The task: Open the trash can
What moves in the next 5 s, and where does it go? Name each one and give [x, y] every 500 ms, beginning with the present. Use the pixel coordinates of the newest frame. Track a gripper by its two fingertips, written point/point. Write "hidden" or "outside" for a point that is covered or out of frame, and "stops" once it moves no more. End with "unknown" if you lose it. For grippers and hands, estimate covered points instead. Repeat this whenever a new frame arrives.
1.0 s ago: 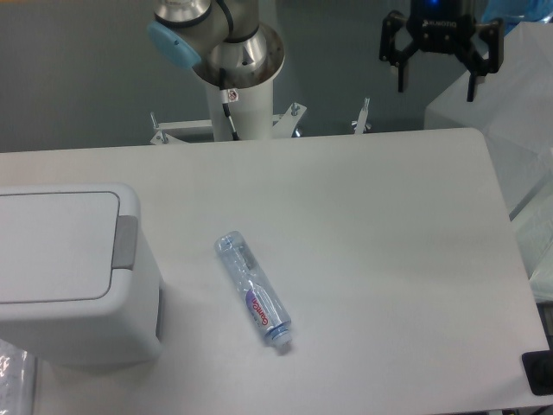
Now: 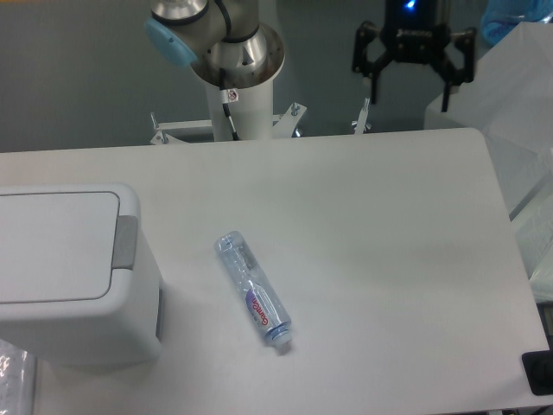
gripper: [444, 107]/[379, 101] [382, 142]/[316, 136] [295, 193]/[229, 190] [258, 239]/[190, 242] [229, 243]/[161, 244] [218, 243]/[150, 243] [211, 245]/[143, 244] [205, 249]/[138, 248] [200, 249]/[133, 248] stops

